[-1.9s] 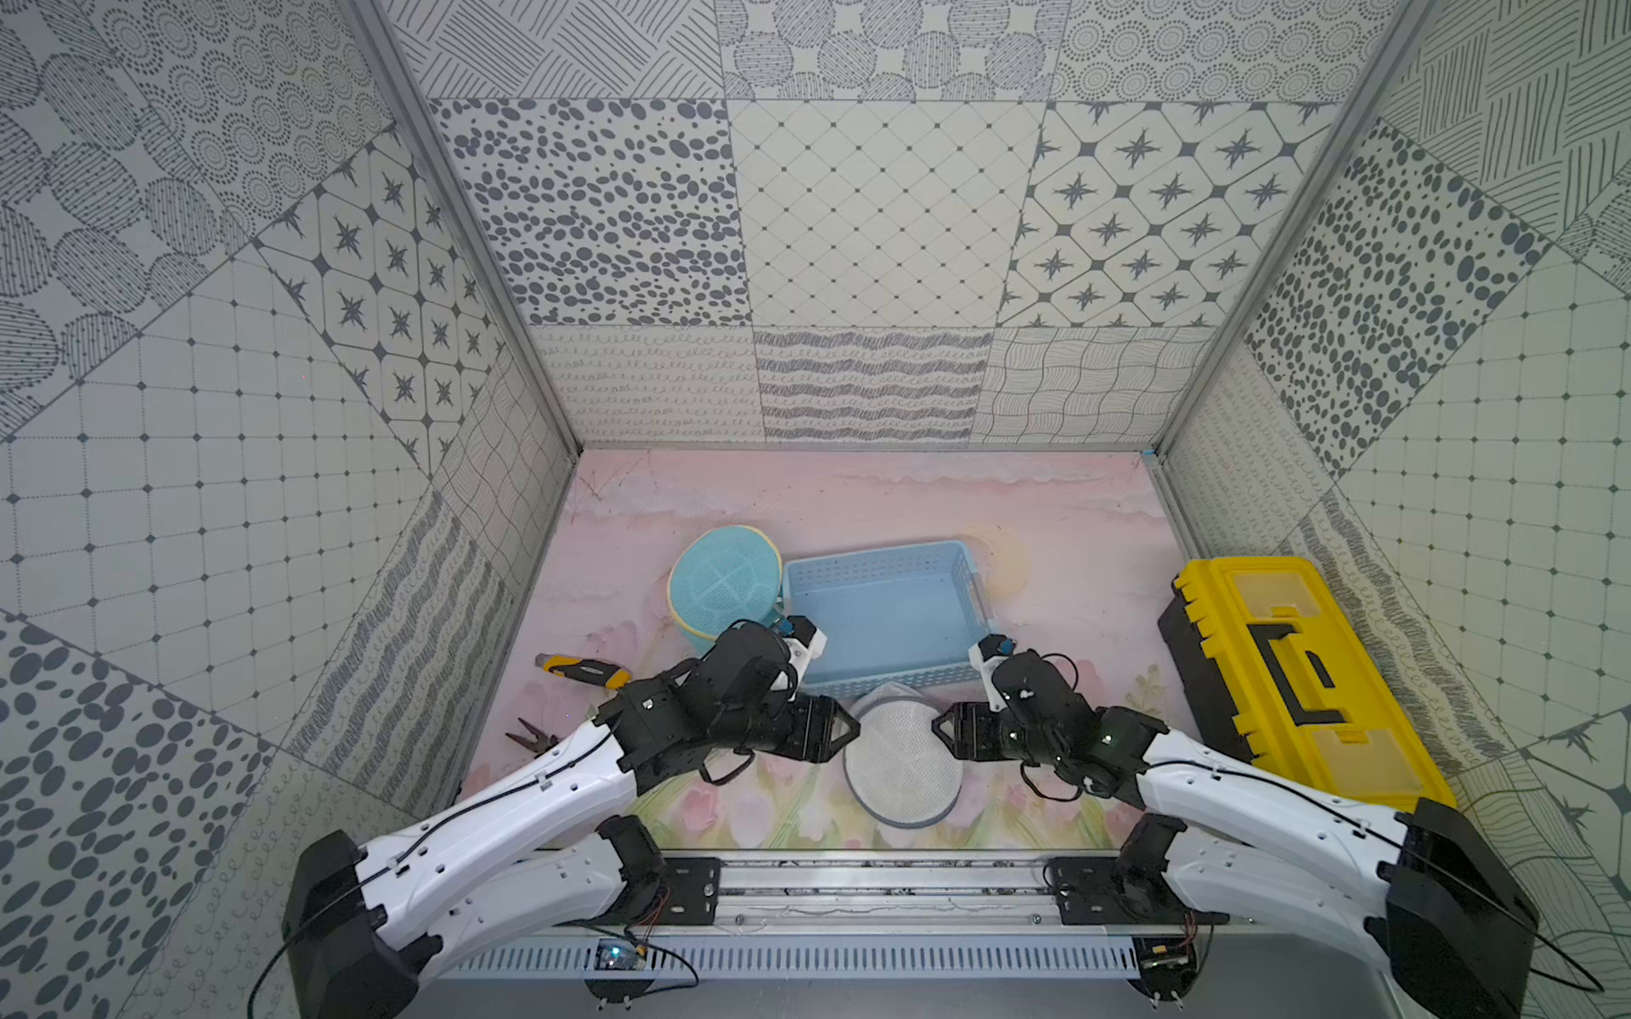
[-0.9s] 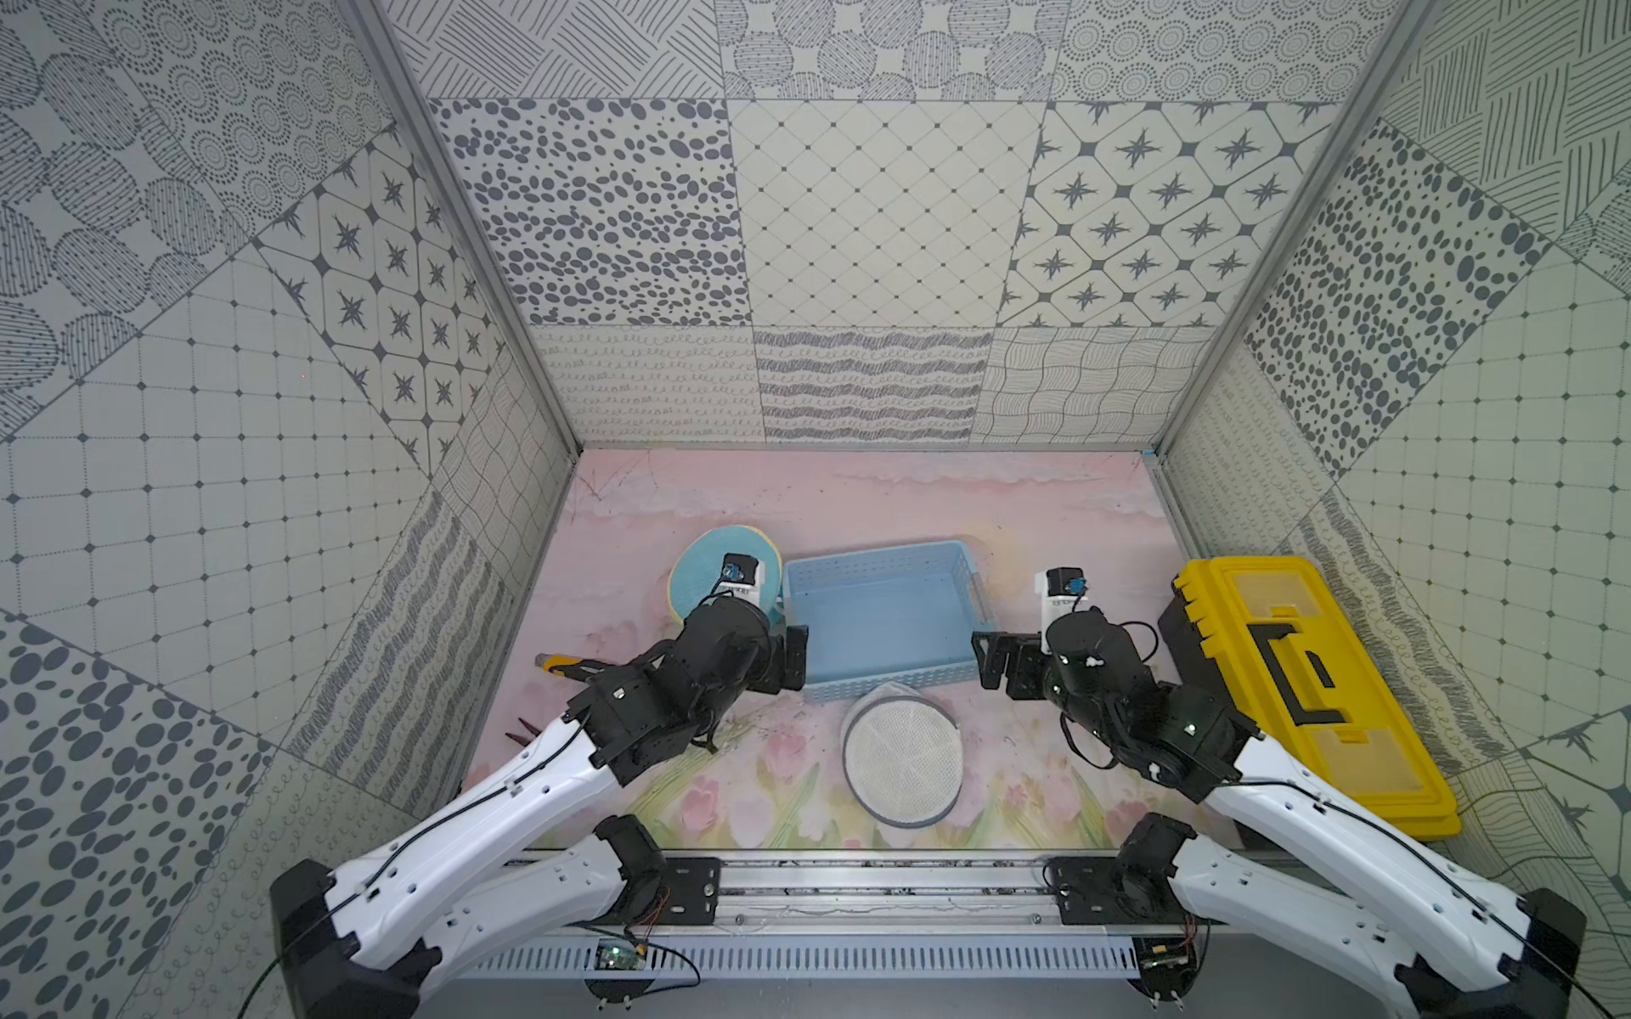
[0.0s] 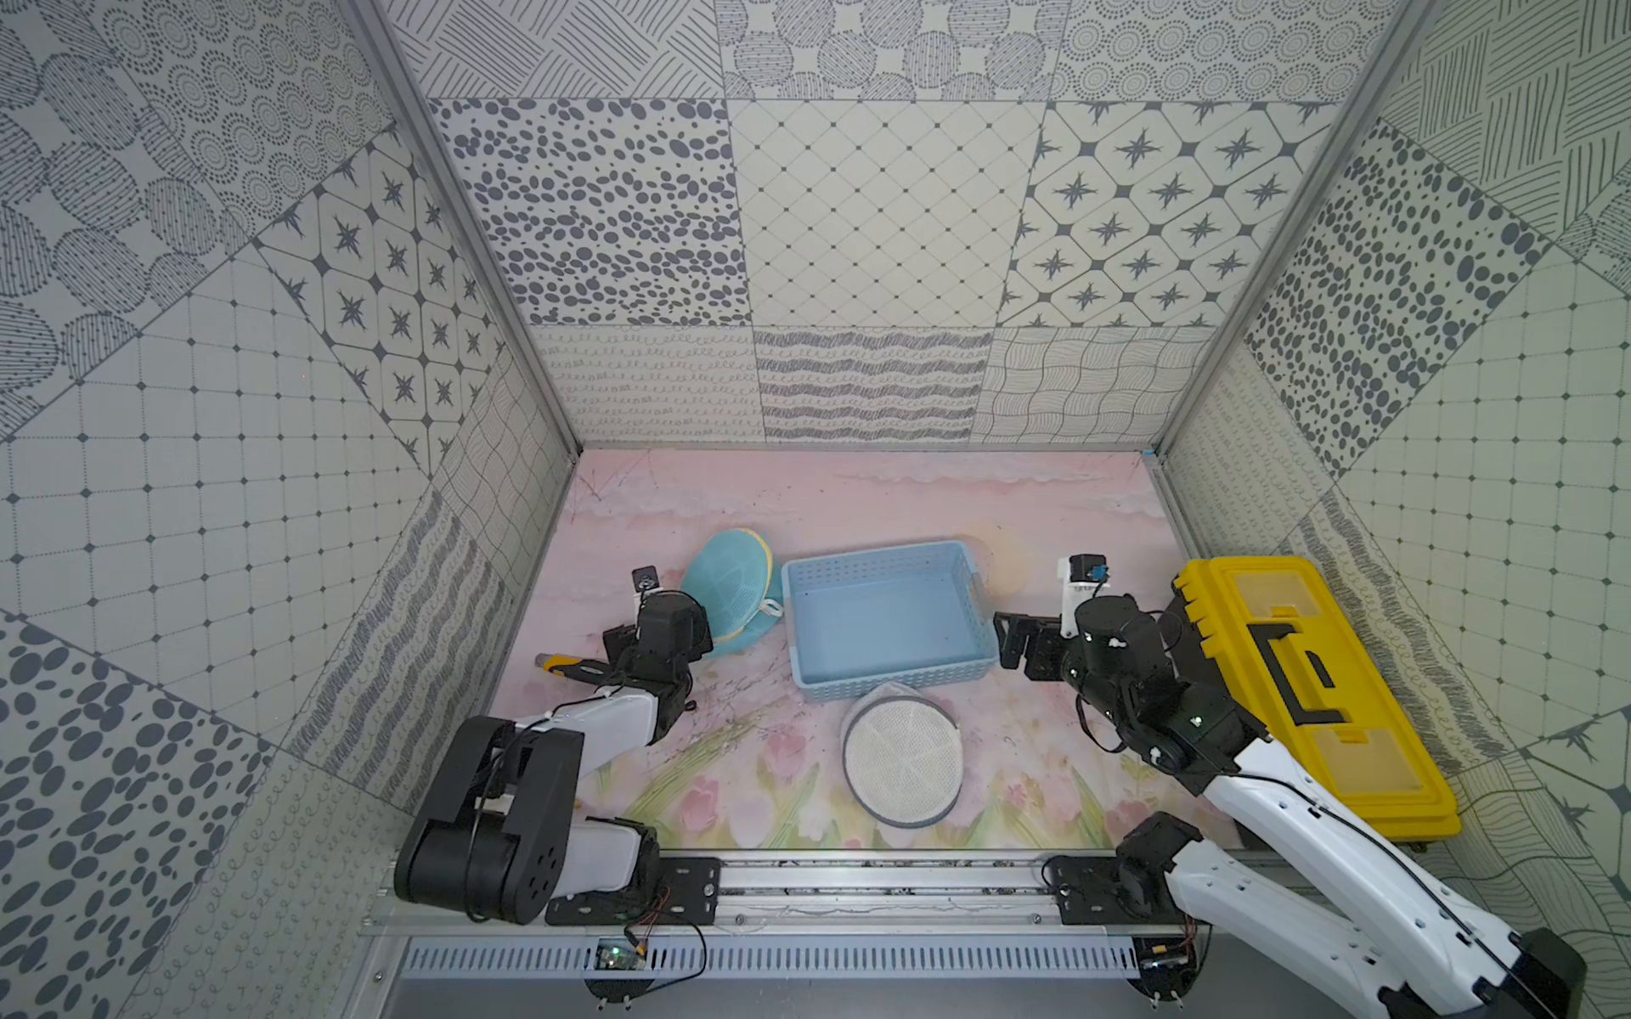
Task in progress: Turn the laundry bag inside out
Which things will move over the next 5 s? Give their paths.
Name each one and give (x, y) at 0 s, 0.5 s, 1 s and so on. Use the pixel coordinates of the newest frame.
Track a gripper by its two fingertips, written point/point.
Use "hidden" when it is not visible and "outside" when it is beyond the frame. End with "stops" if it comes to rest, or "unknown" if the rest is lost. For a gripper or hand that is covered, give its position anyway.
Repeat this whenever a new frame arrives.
right gripper: (1002, 657)/(996, 616) (1007, 655)/(1004, 615) (1011, 653)/(1009, 611) (1014, 650)/(1012, 606) (1033, 613)/(1072, 596) (1052, 576)/(1131, 586) stops

